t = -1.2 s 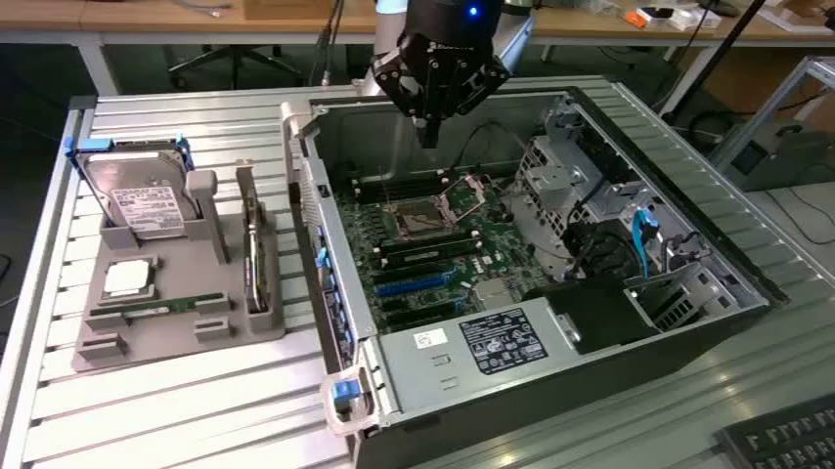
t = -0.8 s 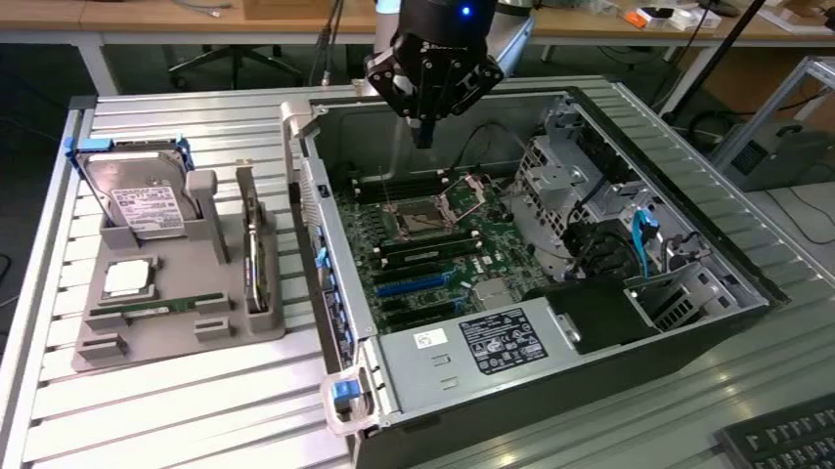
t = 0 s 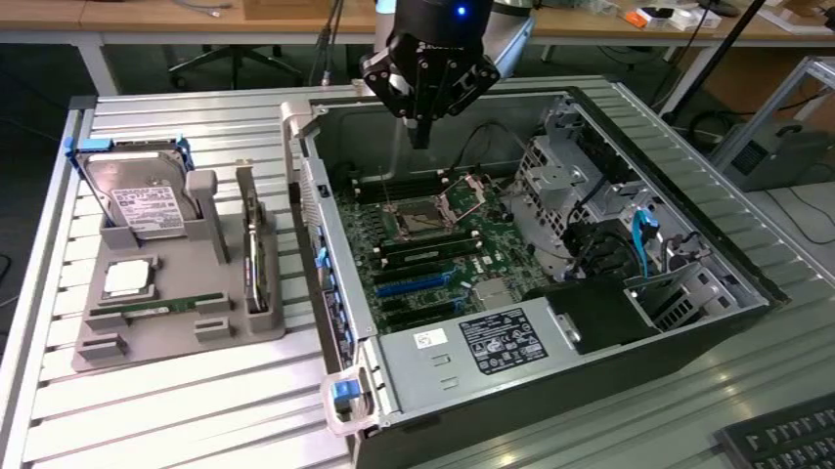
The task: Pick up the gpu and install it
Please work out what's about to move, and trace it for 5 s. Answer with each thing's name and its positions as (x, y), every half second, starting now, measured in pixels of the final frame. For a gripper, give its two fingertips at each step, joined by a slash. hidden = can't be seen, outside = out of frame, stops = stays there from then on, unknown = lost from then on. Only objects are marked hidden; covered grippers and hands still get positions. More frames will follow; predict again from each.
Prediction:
black robot gripper: (416, 147)/(423, 147) (414, 147)/(420, 147) (411, 147)/(418, 147) (409, 147)/(415, 147) (406, 148)/(413, 148) (404, 149)/(411, 149) stops

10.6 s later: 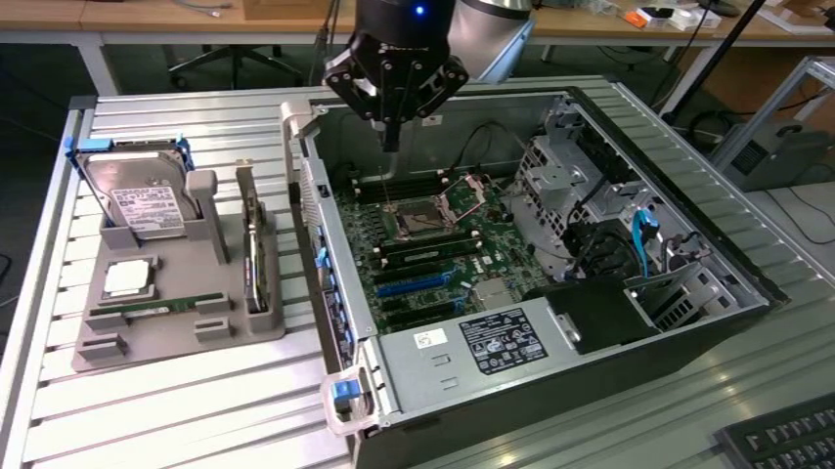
black robot gripper: (388, 150)/(394, 150) (385, 150)/(392, 150) (383, 150)/(390, 150) (381, 151)/(388, 151) (380, 151)/(386, 151) (378, 151)/(384, 151) (376, 151)/(383, 151) stops

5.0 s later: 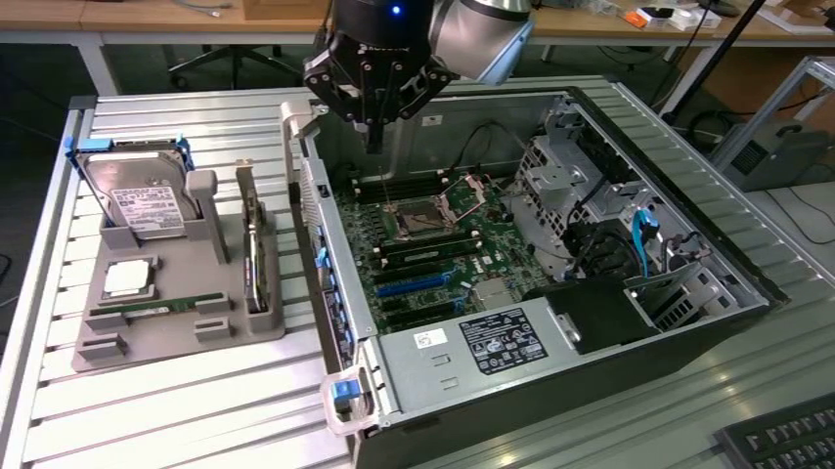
black robot gripper: (370, 152)/(377, 152) (370, 152)/(376, 152) (368, 152)/(374, 152) (367, 152)/(373, 152) (365, 153)/(371, 152) (362, 154)/(369, 152) (361, 154)/(367, 153) (359, 154)/(366, 153) stops

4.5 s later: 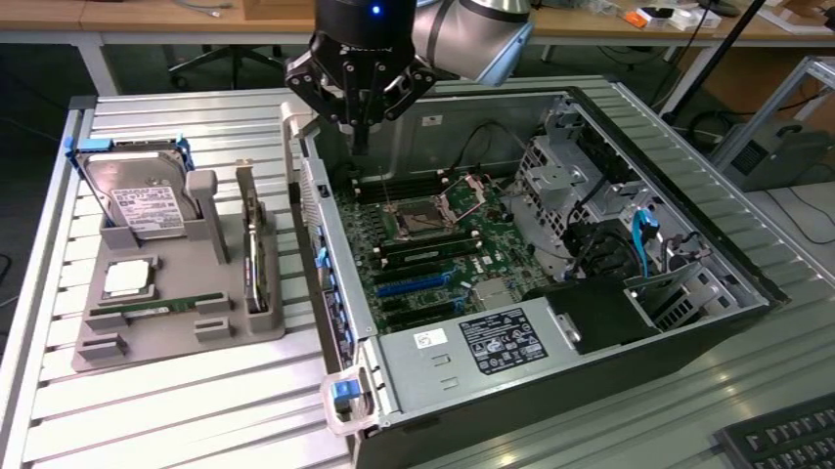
black robot gripper: (356, 154)/(363, 154) (354, 154)/(360, 154) (352, 155)/(358, 154) (349, 155)/(356, 154) (348, 155)/(354, 154) (346, 155)/(352, 154) (344, 155)/(351, 155) (342, 155)/(349, 155) stops

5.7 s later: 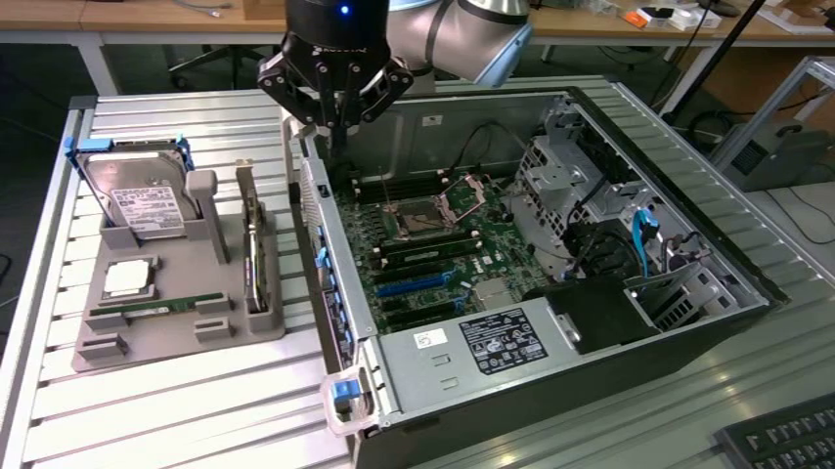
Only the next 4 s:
black robot gripper: (334, 156)/(341, 156) (332, 156)/(338, 156) (329, 156)/(336, 156) (326, 157)/(333, 157) (324, 157)/(330, 157) (321, 158)/(327, 158) (317, 159)/(324, 158) (314, 159)/(320, 158) (311, 159)/(317, 159)

